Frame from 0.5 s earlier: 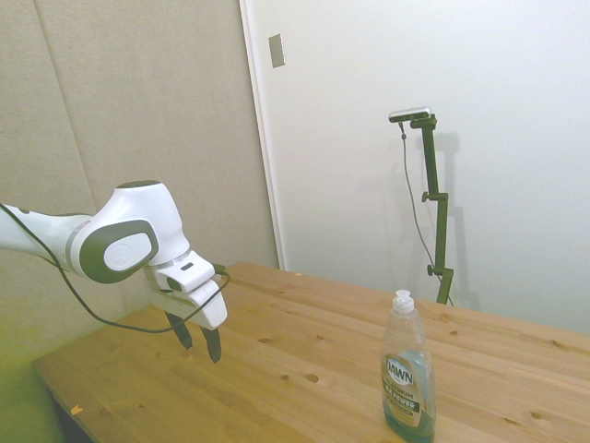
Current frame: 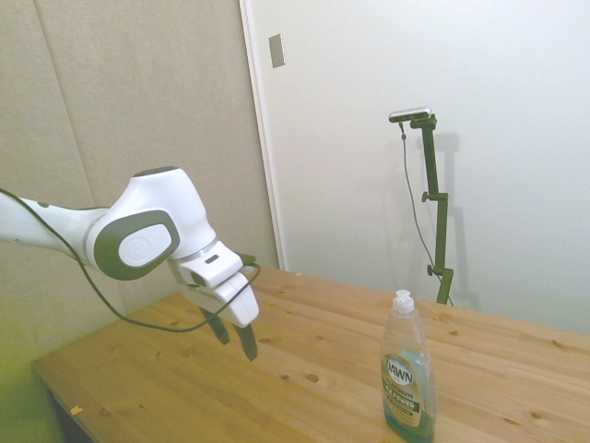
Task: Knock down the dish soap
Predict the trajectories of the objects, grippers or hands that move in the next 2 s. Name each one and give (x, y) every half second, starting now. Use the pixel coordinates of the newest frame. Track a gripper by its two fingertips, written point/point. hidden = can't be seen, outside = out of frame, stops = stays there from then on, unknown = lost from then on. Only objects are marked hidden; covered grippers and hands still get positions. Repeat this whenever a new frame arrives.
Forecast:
robot gripper: (226, 344)/(253, 360) (311, 363)/(339, 387) (354, 378)/(373, 393) (371, 380)/(382, 388) (384, 381)/(388, 384)

